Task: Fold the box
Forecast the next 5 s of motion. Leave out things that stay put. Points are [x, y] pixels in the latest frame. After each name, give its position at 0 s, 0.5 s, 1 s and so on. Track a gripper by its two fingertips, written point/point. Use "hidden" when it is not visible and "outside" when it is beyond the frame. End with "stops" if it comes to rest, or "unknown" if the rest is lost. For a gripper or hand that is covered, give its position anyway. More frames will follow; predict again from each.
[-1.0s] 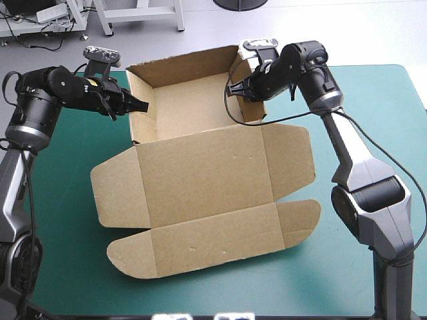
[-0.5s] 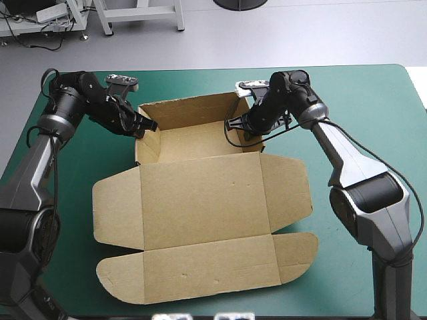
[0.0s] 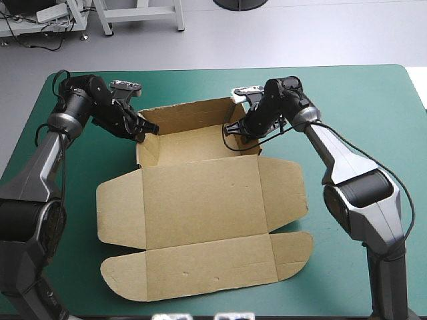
brown cardboard box: [202, 203] [206, 204] [209, 205] [209, 205] [209, 205] [210, 205] [225, 203] [263, 168] [308, 167] [337, 185] [332, 191]
left gripper: [146, 137]/[142, 140] [149, 135]/[145, 140] [152, 131]/[147, 139] [150, 93]/[146, 106] [106, 79]/[89, 81] [80, 125]/[57, 119] [74, 152]/[52, 145] [73, 154]/[51, 147] [77, 157]/[55, 150] [80, 159]/[59, 153] [80, 159]/[59, 153]
right gripper: [244, 141]/[248, 140] [244, 140]/[250, 140] [244, 139]/[253, 138] [245, 117]/[255, 117] [244, 113]/[254, 115] [245, 128]/[251, 128] [245, 128]/[249, 126] [289, 91]/[293, 90] [355, 103]/[359, 103] [400, 136]/[404, 137] [393, 152]/[398, 153]

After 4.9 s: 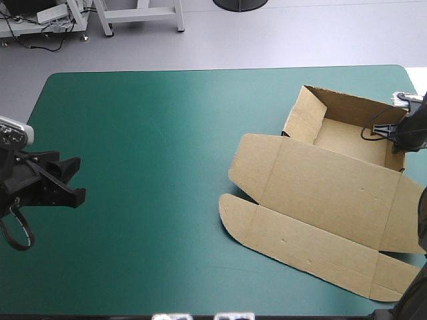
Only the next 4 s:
left gripper: [80, 159]/[59, 153] [80, 159]/[59, 153] [79, 159]/[58, 153] [75, 158]/[54, 152] [70, 158]/[48, 152] [60, 167]/[37, 160] [47, 180]/[23, 173] [54, 229]/[38, 224] [72, 242]/[65, 239]
right gripper: [394, 151]/[398, 151] [390, 156]/[397, 157] [392, 146]/[401, 147] [394, 125]/[405, 126] [395, 101]/[406, 103] [405, 107]/[414, 110] [419, 129]/[425, 133] [394, 213]/[407, 214] [383, 232]/[396, 232]

